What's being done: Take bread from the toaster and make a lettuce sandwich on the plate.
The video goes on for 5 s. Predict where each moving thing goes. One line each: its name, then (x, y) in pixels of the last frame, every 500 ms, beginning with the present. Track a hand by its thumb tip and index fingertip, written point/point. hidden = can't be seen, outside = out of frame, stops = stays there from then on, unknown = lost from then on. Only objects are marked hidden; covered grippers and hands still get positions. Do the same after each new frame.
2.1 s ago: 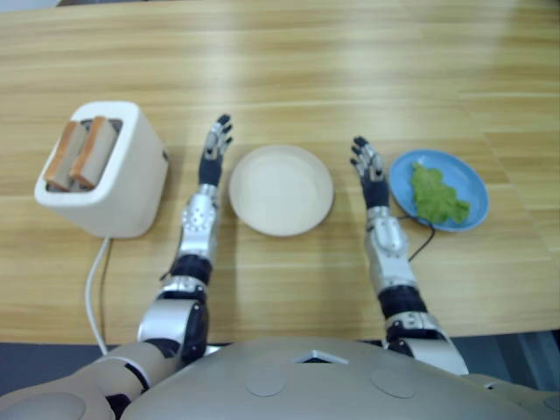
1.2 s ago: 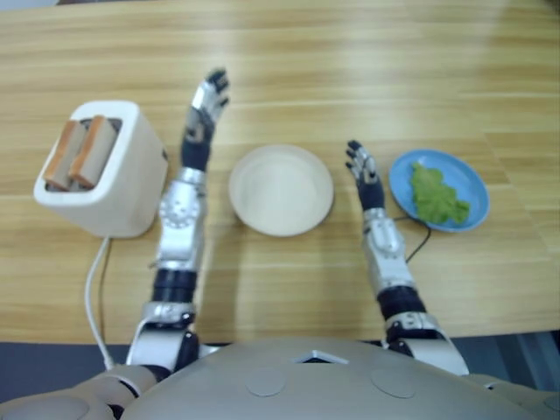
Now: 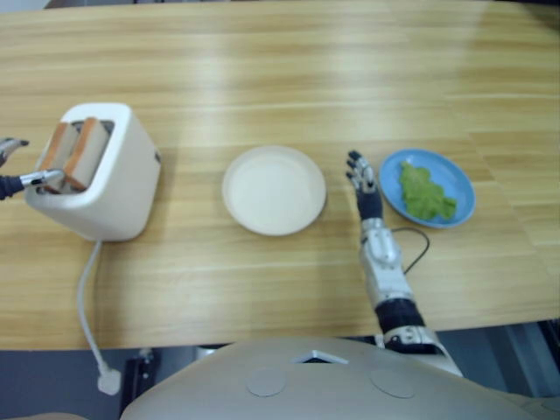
white toaster: (99, 171) (99, 171) (99, 171) (99, 171) (102, 170) (111, 170) (119, 171) stops
bread slice: (64, 165) (63, 164) (64, 163) (65, 162) (65, 160) (72, 158) (85, 160) stops
bread slice: (91, 161) (89, 161) (90, 159) (93, 157) (96, 157) (104, 157) (116, 158) stops
left robot hand: (63, 174)/(28, 143) (64, 185)/(28, 154) (66, 184)/(30, 152) (67, 178)/(32, 147) (66, 181)/(35, 165) (69, 167)/(43, 155) (74, 142)/(56, 132) (77, 162)/(59, 147) (101, 165)/(72, 127) (99, 173)/(70, 135) (96, 181)/(67, 143)
right robot hand: (368, 169)/(353, 152) (374, 171)/(358, 155) (377, 172)/(361, 157) (377, 173)/(362, 157) (378, 174)/(362, 160) (377, 176)/(363, 162) (375, 178)/(361, 164) (375, 178)/(361, 164) (375, 178)/(361, 164) (376, 180)/(362, 166) (376, 182)/(362, 169)

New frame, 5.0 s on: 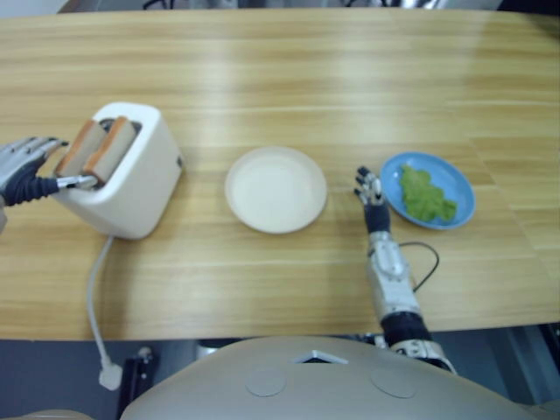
bread slice: (86, 160) (86, 160) (86, 160) (85, 159) (79, 151) (90, 140) (163, 158) (236, 175) (281, 185) stops
left robot hand: (96, 181)/(67, 143) (87, 175)/(54, 136) (82, 174)/(49, 135) (84, 175)/(61, 140) (75, 158)/(56, 138) (83, 136)/(66, 115) (152, 152)/(139, 135) (222, 168)/(211, 155) (265, 177)/(256, 166) (269, 180)/(257, 151) (254, 176)/(242, 136)
right robot hand: (376, 182)/(362, 169) (376, 182)/(362, 169) (376, 182)/(362, 169) (377, 182)/(362, 169) (378, 183)/(363, 170) (378, 183)/(364, 170) (380, 183)/(365, 170) (381, 183)/(367, 170) (383, 183)/(369, 170) (383, 184)/(368, 170) (401, 169)/(391, 142)

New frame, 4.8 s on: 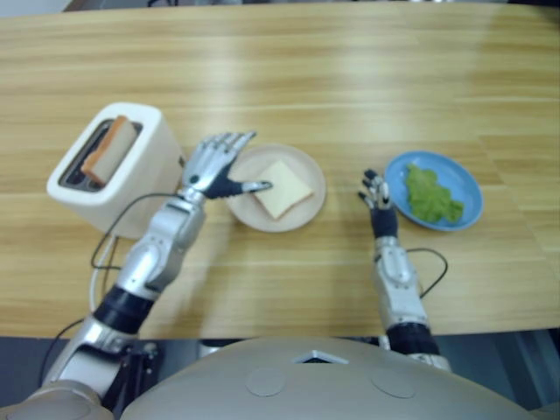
green lettuce leaf: (431, 196) (435, 195) (430, 193) (431, 191) (440, 187) (449, 184) (407, 136) (324, 158) (274, 171) (269, 165) (273, 166)
blue plate: (433, 191) (437, 192) (433, 188) (434, 187) (450, 188) (466, 189) stops
left robot hand: (271, 185)/(255, 133) (236, 169)/(228, 142) (233, 175)/(227, 152) (236, 177)/(230, 154) (237, 178)/(230, 155) (237, 179)/(230, 157) (235, 180)/(229, 157) (232, 177)/(226, 154) stops
right robot hand: (384, 185)/(369, 171) (425, 157)/(426, 116) (445, 178)/(471, 140) (419, 201)/(437, 167) (431, 197)/(441, 170) (443, 193)/(446, 173) (415, 146)/(414, 125) (330, 167)/(327, 147) (279, 179)/(275, 160) (271, 181)/(269, 152) (272, 185)/(273, 153)

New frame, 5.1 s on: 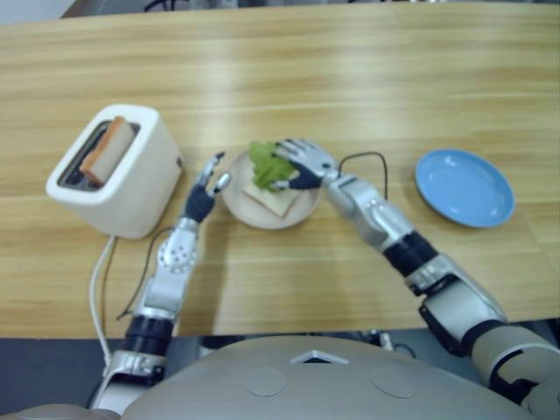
bread slice: (112, 158) (112, 158) (113, 157) (112, 157) (106, 155) (100, 154) (88, 135) (75, 68) (212, 94) (270, 148) (279, 166)
green lettuce leaf: (274, 166) (289, 176) stops
left robot hand: (229, 176)/(224, 153) (229, 175)/(223, 152) (185, 123)/(191, 64) (128, 139)/(104, 93) (104, 151)/(81, 115) (90, 158)/(77, 128) (72, 138)/(62, 113) (45, 55)/(36, 33) (184, 62)/(183, 48) (252, 127)/(245, 125) (259, 151)/(252, 153)
right robot hand: (273, 186)/(274, 153) (291, 188)/(298, 154) (353, 141)/(349, 114) (369, 149)/(364, 126) (368, 156)/(366, 133) (365, 159)/(367, 134) (362, 161)/(367, 135) (361, 163)/(367, 138) (363, 163)/(371, 138) (369, 162)/(378, 137) (343, 171)/(354, 142)

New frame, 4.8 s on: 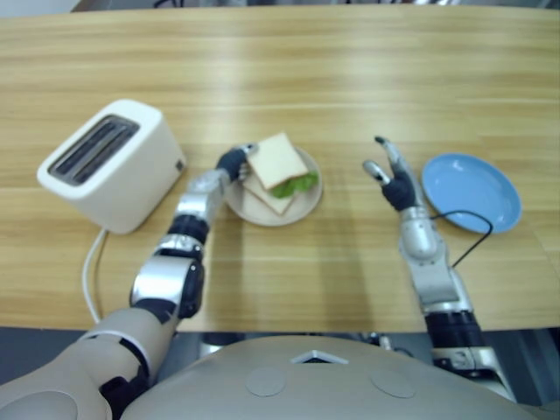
white toaster: (114, 166) (114, 166) (110, 170) (102, 180) (101, 180) (101, 178) (101, 175) (102, 174) (104, 173) (106, 172) (110, 169)
bread slice: (275, 186) (276, 187) (274, 188) (265, 193) (265, 196) (267, 198) (270, 201) (271, 188) (271, 172) (273, 158) (279, 153)
bread slice: (276, 162) (283, 171) (278, 176) (269, 184) (270, 184) (275, 182) (279, 181) (279, 169) (278, 155) (279, 143) (286, 138)
green lettuce leaf: (291, 177) (293, 182) (288, 183) (278, 188) (279, 190) (283, 191) (286, 191) (286, 179) (284, 164) (284, 151) (291, 146)
beige plate: (273, 185) (274, 185) (271, 186) (261, 191) (261, 192) (264, 192) (266, 192) (267, 180) (267, 165) (268, 152) (276, 147)
blue plate: (472, 193) (472, 194) (466, 191) (453, 188) (456, 188) (462, 190) (468, 191) (466, 190) (463, 189) (461, 188) (467, 191)
left robot hand: (256, 147)/(248, 152) (264, 158)/(256, 155) (262, 162)/(255, 157) (255, 170)/(248, 164) (244, 178)/(240, 167) (231, 187)/(230, 169) (219, 195)/(221, 170) (222, 194)/(224, 173) (229, 191)/(230, 176) (235, 180)/(235, 170) (235, 135)/(235, 128)
right robot hand: (365, 164)/(376, 138) (311, 183)/(319, 147) (276, 201)/(279, 166) (262, 217)/(261, 179) (287, 216)/(280, 179) (321, 211)/(307, 176) (355, 206)/(335, 173) (341, 200)/(327, 174) (314, 194)/(311, 176) (296, 186)/(301, 172) (316, 166)/(314, 144)

